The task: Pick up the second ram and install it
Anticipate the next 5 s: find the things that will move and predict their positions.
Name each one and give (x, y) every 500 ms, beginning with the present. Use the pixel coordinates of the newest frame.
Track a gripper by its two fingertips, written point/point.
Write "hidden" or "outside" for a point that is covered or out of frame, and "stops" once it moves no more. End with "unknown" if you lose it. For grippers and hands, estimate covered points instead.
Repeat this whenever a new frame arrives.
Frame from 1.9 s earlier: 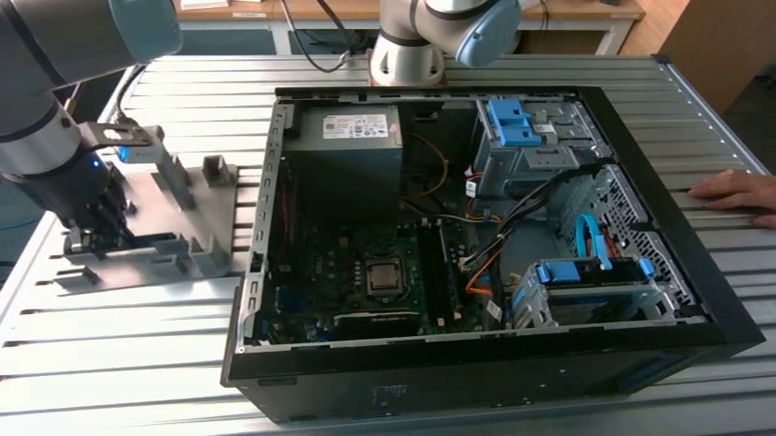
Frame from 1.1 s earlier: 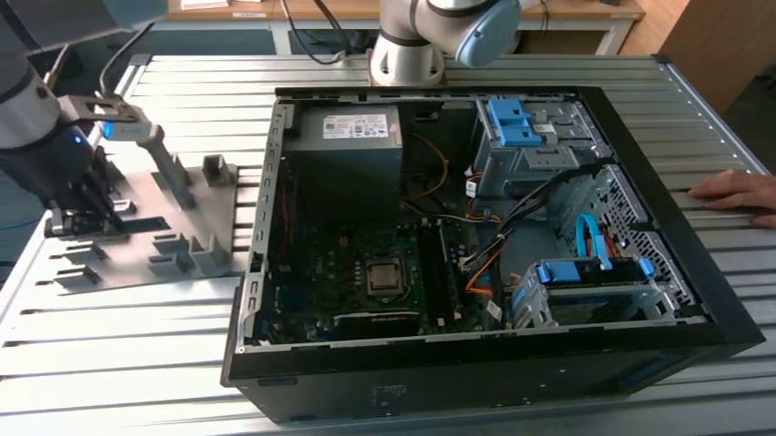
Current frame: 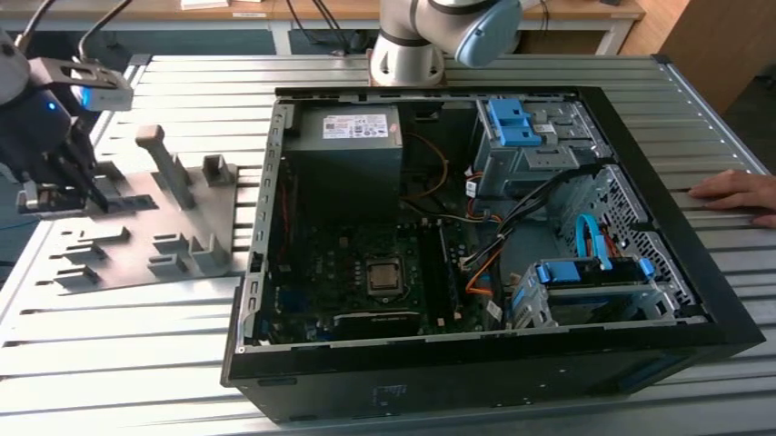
RAM stick: (95, 210) (87, 199) (80, 190) (73, 180) (65, 170) (58, 159) (51, 148) (43, 139) (36, 129) (30, 118) (24, 108)
gripper: (98, 208)/(98, 211) (92, 198)/(91, 201) (86, 189)/(85, 192) (80, 180)/(79, 182) (71, 168)/(71, 171) (65, 158)/(64, 161) (59, 148)/(58, 151) (53, 139)/(52, 142) (47, 129)/(46, 133) (40, 119)/(39, 123) (33, 108)/(32, 111)

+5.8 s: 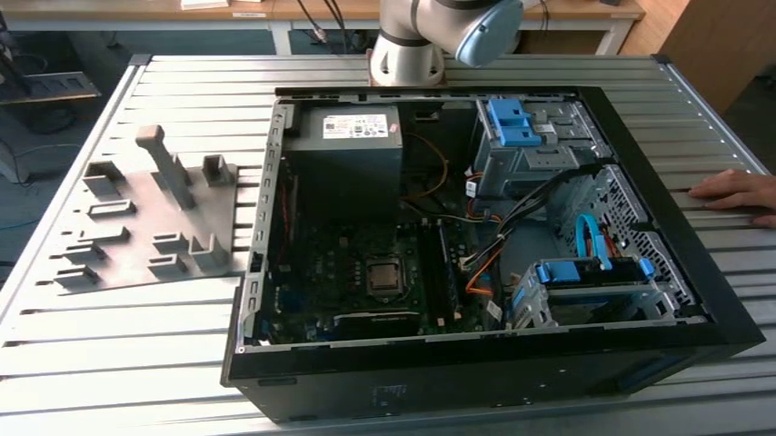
RAM stick: (15, 91) (15, 94) (21, 101) (37, 106) (62, 107) (87, 109) (113, 110) (138, 111) (162, 111) (188, 112) (212, 113)
gripper: (22, 90)/(21, 93) (21, 93)/(20, 97) (24, 104)/(22, 107) (44, 106)/(43, 110) (70, 108)/(69, 111) (96, 110)/(95, 113) (122, 111)/(121, 115) (146, 113)/(145, 116) (170, 113)/(170, 117) (193, 114)/(193, 117) (217, 114)/(217, 117)

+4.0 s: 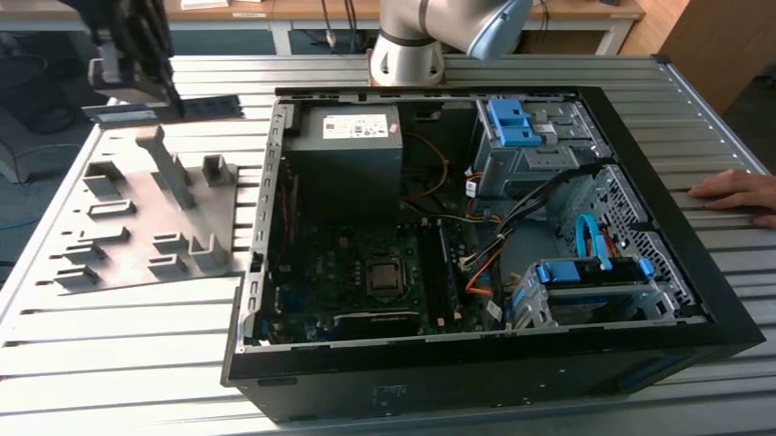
RAM stick: (162, 111) (188, 112) (212, 113) (235, 113) (259, 113) (284, 113) (312, 113) (330, 113) (350, 115) (372, 116) (383, 130)
gripper: (170, 113)/(170, 117) (193, 114)/(193, 117) (217, 114)/(217, 117) (244, 114)/(244, 118) (267, 114)/(267, 118) (290, 114)/(291, 118) (313, 115)/(314, 118) (334, 115)/(335, 119) (356, 117)/(356, 120) (377, 120)/(377, 123) (387, 130)/(388, 133)

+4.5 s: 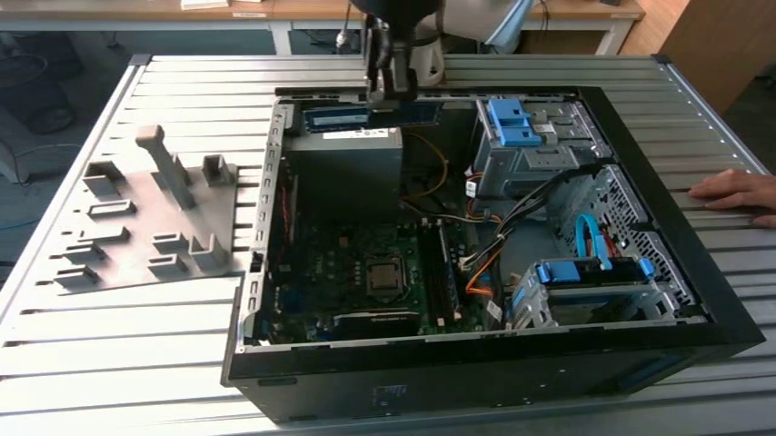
RAM stick: (372, 116) (383, 130) (394, 143) (404, 157) (413, 170) (420, 184) (423, 190) stops
gripper: (377, 120)/(377, 123) (387, 130)/(388, 133) (396, 143)/(397, 146) (407, 156)/(407, 159) (415, 169)/(416, 172) (422, 183)/(423, 186) (426, 191)/(427, 194) stops

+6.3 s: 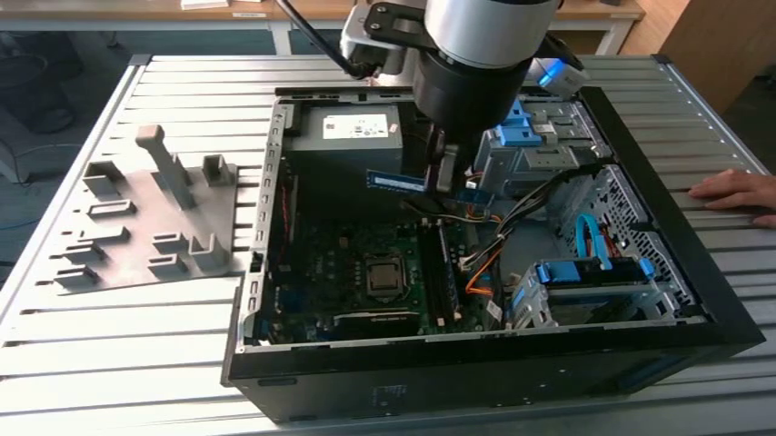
RAM stick: (430, 189) (433, 190) (435, 191) (437, 192) (440, 192) (441, 193) (443, 195) (445, 196) (447, 197) stops
gripper: (433, 191)/(432, 194) (434, 191)/(433, 195) (436, 192)/(435, 195) (438, 192)/(436, 195) (440, 193)/(438, 196) (441, 194)/(439, 196) (443, 195)/(441, 197) (445, 196)/(442, 198) stops

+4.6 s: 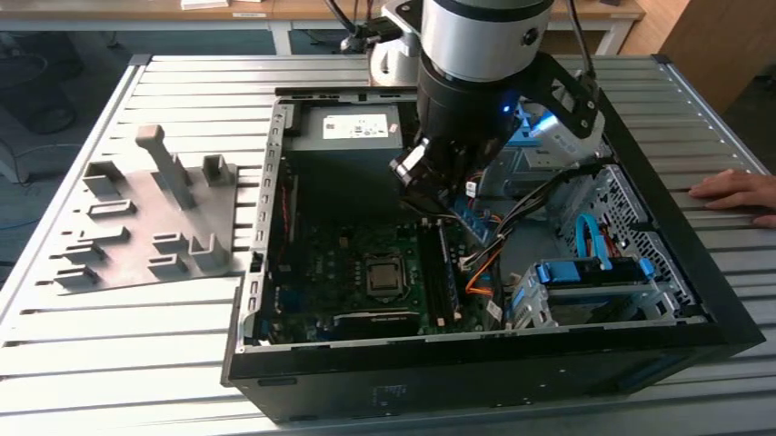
RAM stick: (449, 199) (450, 200) (452, 202) (453, 203) (454, 205) (455, 207) (455, 209) (453, 211) (449, 213) (446, 214) (443, 214)

